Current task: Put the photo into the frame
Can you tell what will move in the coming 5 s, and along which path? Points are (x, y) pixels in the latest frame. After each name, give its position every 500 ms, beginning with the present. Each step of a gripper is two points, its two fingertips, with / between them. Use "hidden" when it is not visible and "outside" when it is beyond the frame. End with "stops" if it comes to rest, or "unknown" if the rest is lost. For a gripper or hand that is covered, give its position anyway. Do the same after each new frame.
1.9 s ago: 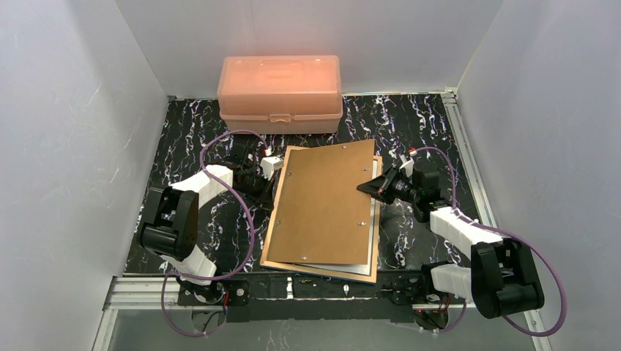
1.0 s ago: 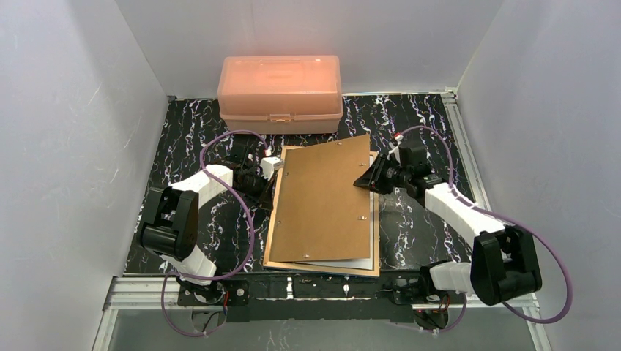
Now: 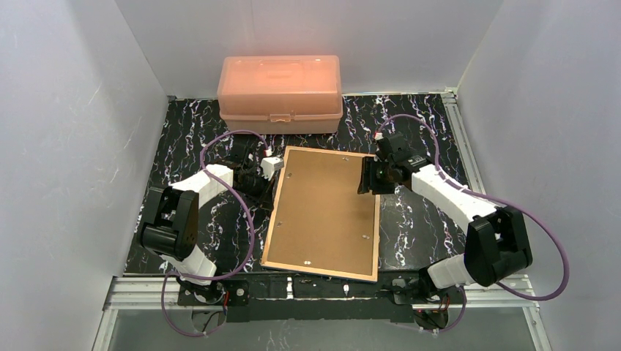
robot's left gripper: (273, 209)/(273, 209) (271, 212)/(272, 212) (276, 199)/(278, 200) (296, 193)/(298, 195) (295, 193)/(297, 194) (293, 192)/(295, 193) (287, 176)/(288, 177) (290, 170)/(291, 171) (290, 171)/(292, 173) (301, 205)/(303, 207) (299, 211)/(301, 213)
robot's right gripper: (359, 192)/(372, 193) (362, 201)/(365, 201) (364, 202)/(366, 203) (364, 203)/(365, 203) (359, 179)/(361, 179) (366, 172)/(366, 172) (366, 171)/(366, 171) (354, 172)/(354, 172) (350, 174)/(350, 174) (349, 173)/(349, 173) (350, 175)/(354, 176)

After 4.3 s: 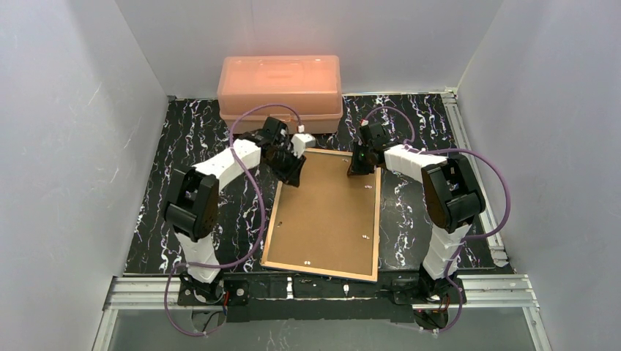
robot's left gripper: (297, 183)/(299, 186) (301, 212)/(303, 214) (297, 211)/(298, 213) (283, 194)/(287, 198) (273, 194)/(277, 197) (269, 199)/(273, 203) (268, 206)/(272, 209) (265, 210)/(269, 213) (269, 216)/(272, 217) stops
robot's right gripper: (349, 173)/(349, 173) (346, 173)/(350, 173) (358, 216)/(359, 216) (367, 253)/(367, 253) (367, 255)/(367, 255) (367, 254)/(367, 254) (336, 238)/(338, 238) (311, 231)/(316, 230) (282, 221)/(288, 219) (279, 227)/(284, 225) (277, 226)/(283, 224)

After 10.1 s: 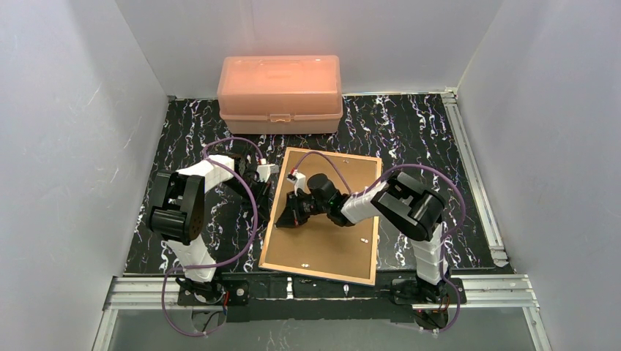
robot's left gripper: (270, 219)/(270, 219) (271, 219)/(272, 219) (273, 220)/(273, 220) (267, 216)/(268, 216) (266, 216)/(269, 216) (269, 217)/(269, 217) (269, 217)/(270, 217) (266, 218)/(267, 218) (267, 216)/(269, 216) (273, 193)/(277, 193) (276, 191)/(279, 191)
robot's right gripper: (276, 223)/(276, 223) (276, 223)/(276, 223) (274, 223)/(274, 223) (274, 223)/(274, 223) (273, 223)/(273, 223) (273, 223)/(273, 223) (272, 223)/(272, 223) (270, 224)/(270, 224) (288, 192)/(291, 191) (294, 180)/(299, 179) (291, 175)/(295, 174)

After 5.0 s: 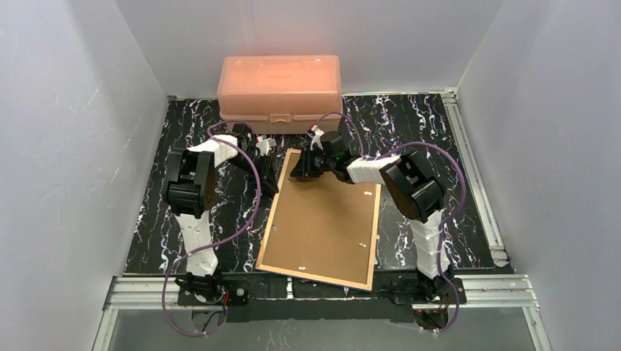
robot's right gripper: (291, 175)/(295, 174) (288, 179)/(291, 179) (286, 179)/(289, 179) (283, 179)/(286, 179) (282, 179)/(285, 179) (291, 169)/(293, 169) (286, 177)/(288, 177) (285, 176)/(288, 176) (284, 177)/(286, 177) (283, 178)/(286, 177) (329, 156)/(334, 156)

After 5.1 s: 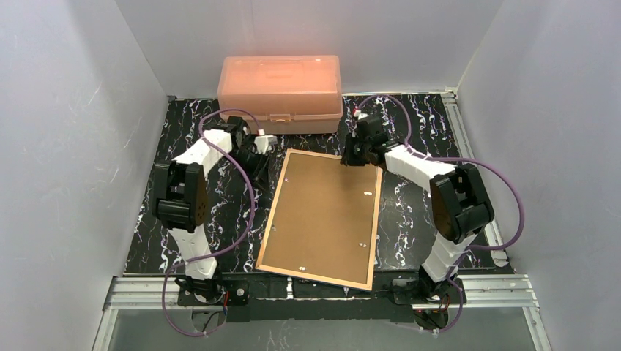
robot's left gripper: (267, 191)/(270, 191) (287, 204)/(289, 207) (288, 210)/(290, 212) (288, 210)/(290, 212) (288, 210)/(290, 212) (288, 210)/(289, 211) (288, 210)/(289, 212) (296, 212)/(298, 214) (291, 203)/(294, 207) (255, 183)/(262, 186) (264, 199)/(270, 200)
robot's right gripper: (341, 162)/(343, 162) (348, 177)/(349, 177) (361, 177)/(362, 177) (367, 176)/(367, 176) (371, 179)/(371, 179) (370, 170)/(370, 170) (372, 181)/(372, 181) (369, 181)/(369, 181) (354, 196)/(365, 197) (357, 179)/(373, 183) (341, 162)/(354, 165)

